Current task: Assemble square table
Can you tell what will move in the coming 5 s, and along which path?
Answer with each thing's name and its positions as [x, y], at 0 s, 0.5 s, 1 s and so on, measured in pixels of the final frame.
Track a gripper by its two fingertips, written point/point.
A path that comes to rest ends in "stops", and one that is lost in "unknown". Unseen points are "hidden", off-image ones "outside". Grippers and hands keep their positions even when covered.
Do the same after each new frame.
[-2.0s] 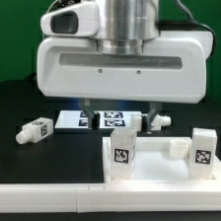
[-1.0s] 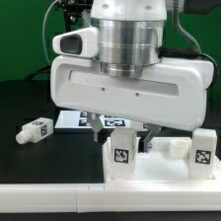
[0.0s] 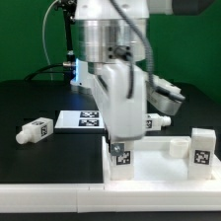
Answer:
white table leg: [122, 155] [122, 155] [123, 155] [123, 155] [123, 155] [121, 154] [121, 152] [121, 151] [119, 152] stops
white table leg: [202, 155] [202, 155] [202, 155] [202, 155] [202, 155] [201, 155] [201, 154] [200, 154] [198, 154] stops
gripper: [111, 144]/[116, 152] [114, 143]/[113, 150] [124, 138]/[147, 151] [105, 143]/[147, 149] [101, 145]/[145, 148] [112, 145]/[130, 149] [117, 142]/[124, 148] [132, 143]/[127, 149] [130, 144]/[121, 151] [143, 117]/[132, 128] [142, 120]/[131, 131]

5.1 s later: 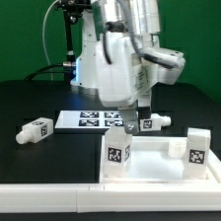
white square tabletop: [155, 164] [154, 163] [154, 163] [154, 163] [154, 163] [153, 161] [152, 159] [153, 159] [138, 156] [130, 153] [132, 152]
white table leg: [118, 153] [117, 153] [117, 153] [117, 153] [117, 153] [116, 151] [114, 149] [122, 154] [126, 153] [156, 152] [171, 144]
white table leg: [197, 154] [196, 154] [196, 154] [196, 154] [196, 154] [194, 153] [192, 151] [198, 150] [187, 139] [180, 128] [165, 121]
gripper: [143, 120]/[132, 131] [148, 116]/[145, 128] [148, 118]/[145, 130] [144, 123]/[142, 136] [145, 129]/[144, 143] [143, 137]/[143, 153] [143, 142]/[143, 149] [136, 143]/[137, 144] [109, 143]/[111, 144] [90, 144]/[92, 145] [84, 150]/[87, 150]

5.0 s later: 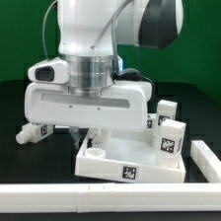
white square tabletop: [132, 152] [129, 147] [126, 143] [112, 142] [147, 153] [146, 154] [149, 157] [154, 161] [156, 163] stops
white table leg: [171, 144] [171, 130] [171, 117] [152, 111] [180, 122] [177, 123] [177, 125] [178, 127] stops
white table leg: [165, 121] [144, 115] [123, 109] [93, 108] [116, 119] [114, 121] [114, 123] [115, 127] [115, 128] stops
gripper: [84, 150]/[87, 150] [91, 153]/[95, 153] [98, 155]/[100, 154] [98, 158]/[99, 156] [149, 170]/[149, 168] [145, 171]/[145, 170] [165, 180]/[164, 178] [165, 182]/[164, 180] [163, 142]/[166, 132] [157, 136]/[166, 127] [143, 89]/[148, 86]

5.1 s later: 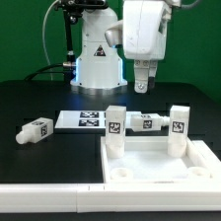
white table leg: [150, 122] [150, 122] [150, 122] [150, 122] [150, 122] [150, 122] [150, 122] [150, 122] [150, 122] [150, 122] [144, 121]
gripper: [143, 91]/[148, 87] [148, 87]/[155, 83] [154, 85]/[161, 82] [139, 111]/[149, 103] [140, 114]/[150, 105] [137, 115]/[148, 107] [131, 110]/[159, 109] [127, 108]/[158, 113] [132, 108]/[157, 116] [134, 115]/[146, 125] [134, 120]/[143, 128]

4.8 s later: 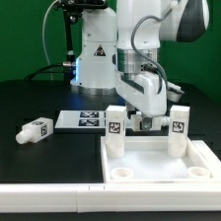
white table leg: [150, 122] [136, 119] [123, 116] [109, 116] [95, 119] [80, 122] stops
gripper: [133, 119]/[144, 129] [134, 121]/[141, 126] [109, 117]/[121, 120] [88, 121]/[101, 122] [58, 126]/[70, 128] [71, 126]/[83, 127] [69, 123]/[94, 125] [71, 116]/[100, 118] [68, 113]/[96, 114] [71, 114]/[99, 114] [71, 115]/[99, 115]

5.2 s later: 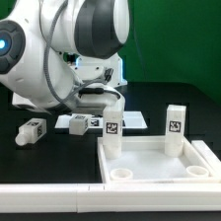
white table leg: [80, 123] [80, 123] [80, 123] [80, 123] [80, 123] [80, 123] [78, 122] [74, 117] [90, 92] [106, 67] [154, 55]
gripper: [71, 114]/[99, 115] [72, 113]/[100, 114] [73, 113]/[100, 114] [72, 113]/[99, 115] [72, 114]/[99, 116] [67, 116]/[93, 119] [70, 117]/[89, 119] [73, 113]/[84, 114] [82, 80]/[95, 79] [102, 72]/[116, 71] [147, 64]/[163, 62]

